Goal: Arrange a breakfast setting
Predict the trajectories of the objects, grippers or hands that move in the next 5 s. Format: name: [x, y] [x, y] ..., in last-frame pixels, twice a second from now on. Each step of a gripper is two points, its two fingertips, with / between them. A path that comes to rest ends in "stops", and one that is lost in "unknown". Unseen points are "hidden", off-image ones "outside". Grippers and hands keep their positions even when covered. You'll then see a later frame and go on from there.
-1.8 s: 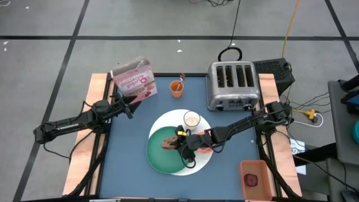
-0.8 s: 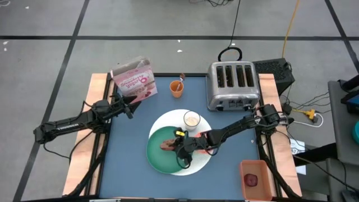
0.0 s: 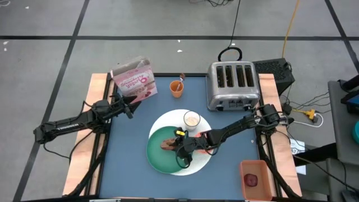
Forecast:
robot's right gripper: [169, 149]/[169, 146] [170, 148]/[168, 142] [170, 148]/[169, 142] [171, 148]/[170, 141] [171, 149]/[170, 139] [171, 149]/[170, 139] [171, 150]/[170, 140] [171, 150]/[170, 140] [173, 149]/[171, 138] [184, 142]/[182, 130] [190, 139]/[188, 127]

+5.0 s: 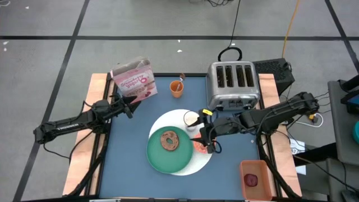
robot's right gripper: [190, 139]/[188, 127] [195, 137]/[193, 125] [202, 134]/[199, 122] [207, 133]/[205, 121] [218, 132]/[216, 120] [229, 137]/[226, 126] [234, 145]/[230, 135] [237, 159]/[235, 150] [242, 167]/[242, 158] [252, 179]/[256, 169] [254, 185]/[257, 174]

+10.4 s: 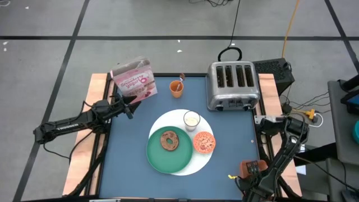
robot's left gripper: [137, 97]/[141, 102] [137, 97]/[141, 102] [137, 97]/[141, 102] [137, 97]/[141, 102] [137, 97]/[141, 102] [137, 97]/[141, 102] [137, 97]/[141, 102] [137, 97]/[141, 102] [137, 96]/[141, 101] [139, 98]/[142, 104] [141, 102]/[142, 109]
robot's right gripper: [260, 186]/[256, 173] [259, 186]/[256, 174] [259, 186]/[257, 174] [260, 187]/[257, 175] [261, 188]/[259, 175] [260, 187]/[258, 174] [262, 188]/[261, 175] [262, 186]/[263, 174] [254, 183]/[257, 171] [246, 182]/[249, 171] [236, 183]/[239, 172]

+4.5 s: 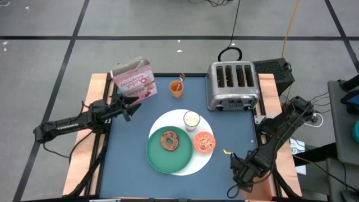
dark red plum: hidden hidden hidden hidden hidden [197, 151] [190, 148] [183, 152] [180, 155] stops
robot's left gripper: [139, 98]/[142, 104] [141, 102]/[142, 109] [142, 104]/[143, 111] stops
robot's right gripper: [246, 182]/[249, 171] [236, 183]/[239, 172] [224, 181]/[227, 170] [215, 178]/[218, 168] [207, 174]/[210, 165] [193, 162]/[195, 154] [186, 155]/[189, 146] [177, 161]/[179, 151] [175, 164]/[177, 154] [174, 164]/[176, 155] [172, 168]/[173, 158]

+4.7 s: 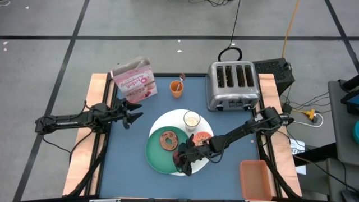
robot's right gripper: [175, 166]/[177, 156] [172, 168]/[173, 158] [175, 164]/[176, 154] [175, 164]/[176, 153] [175, 164]/[176, 153] [175, 165]/[176, 153] [175, 166]/[176, 152] [175, 166]/[176, 152] [173, 165]/[173, 151] [172, 162]/[172, 148] [174, 160]/[172, 144]

